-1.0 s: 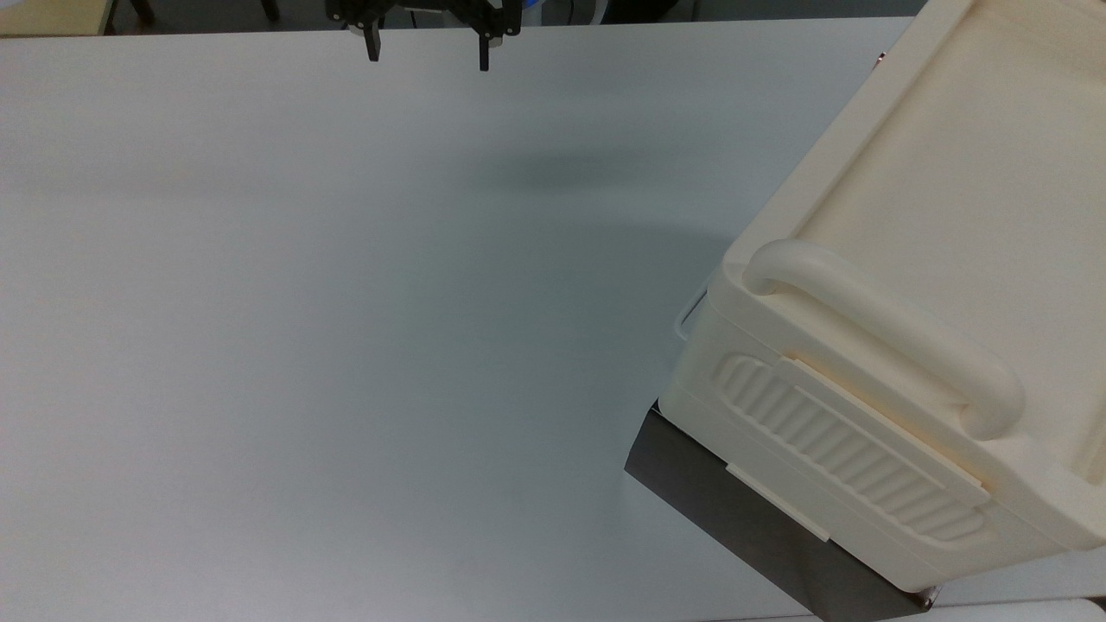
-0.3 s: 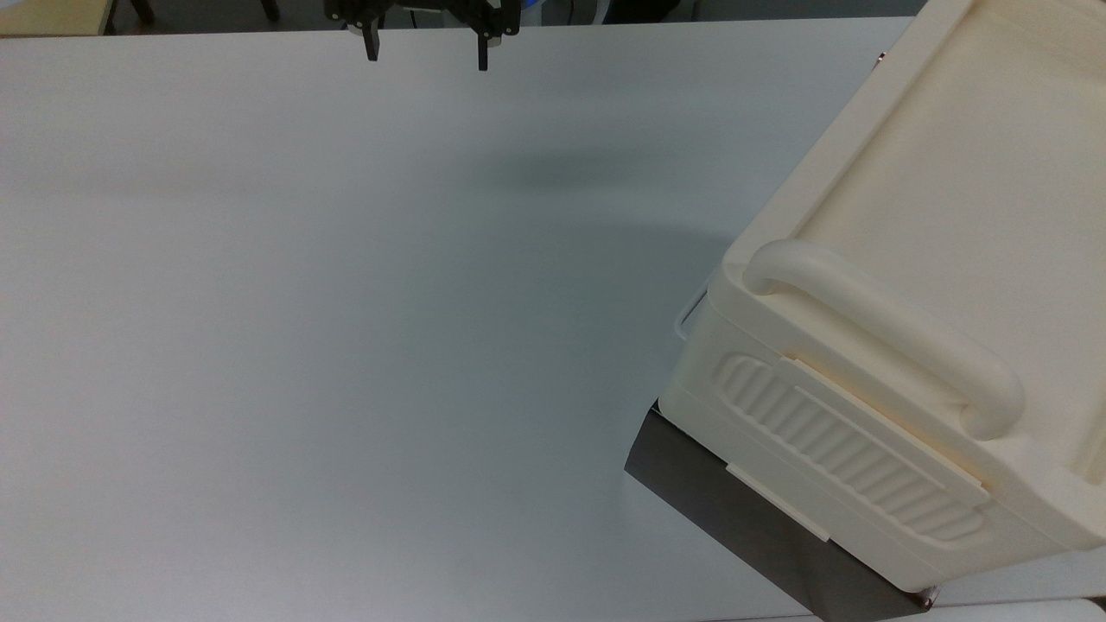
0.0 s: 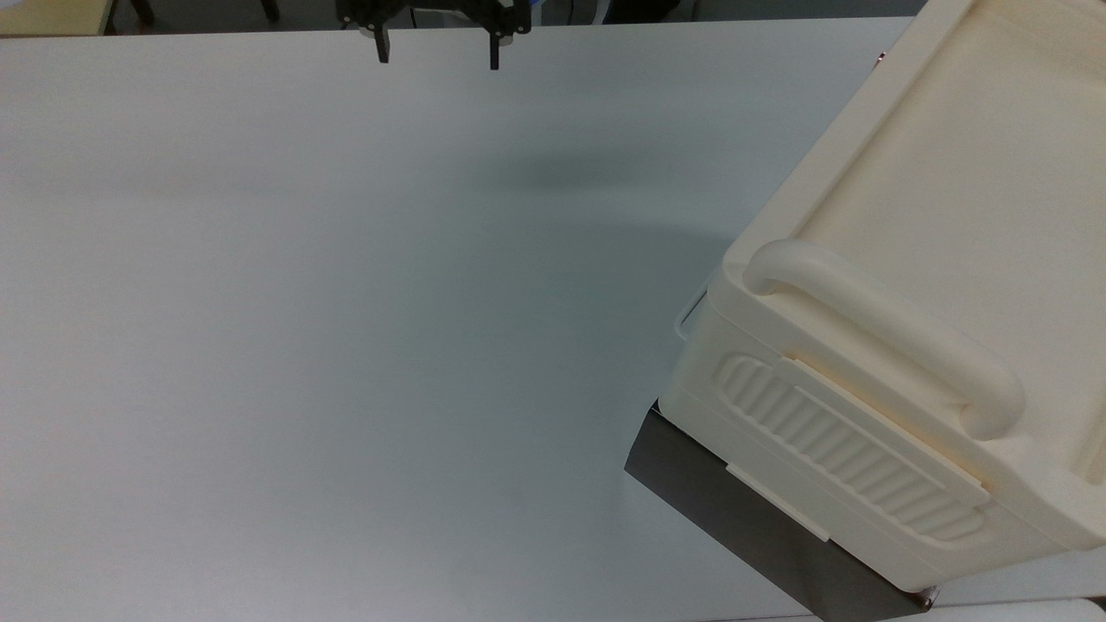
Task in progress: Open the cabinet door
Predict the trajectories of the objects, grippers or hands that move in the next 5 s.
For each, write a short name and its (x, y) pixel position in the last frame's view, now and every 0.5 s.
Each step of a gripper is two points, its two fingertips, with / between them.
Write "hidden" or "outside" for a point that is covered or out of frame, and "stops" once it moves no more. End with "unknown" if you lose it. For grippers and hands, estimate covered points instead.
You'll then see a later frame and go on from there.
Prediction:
cream cabinet door with copper handle: (800, 192) (800, 192) (800, 192) (800, 192) (800, 192) (800, 192) (800, 192) (800, 192) (779, 182) (743, 172) (725, 169)
gripper: (392, 57)/(492, 62) (538, 54)/(633, 35) (700, 47)/outside (784, 100)/(838, 45) (817, 105)/(855, 62) (848, 93)/(873, 64) (855, 102)/(876, 78) (861, 96)/(869, 87) (794, 68)/(805, 57) (673, 34)/outside outside

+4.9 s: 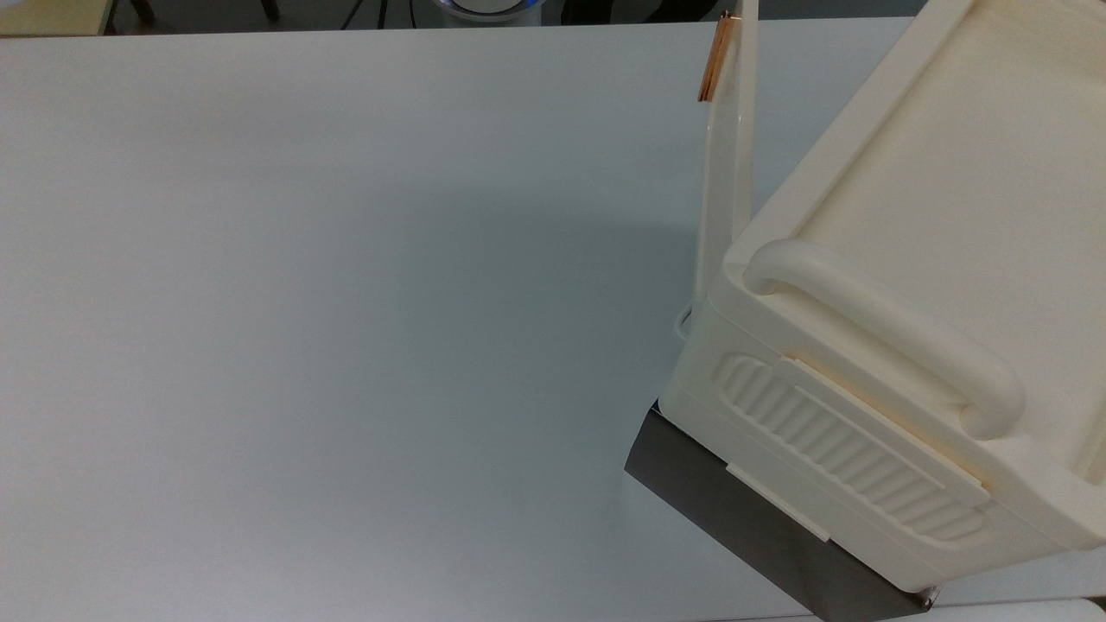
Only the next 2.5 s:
cream cabinet door with copper handle: (726, 169) (721, 169) (721, 169) (662, 183) (562, 246) (555, 244)
gripper: outside outside outside (661, 56)/(730, 14) (484, 64)/(584, 39) (424, 73)/(524, 66)

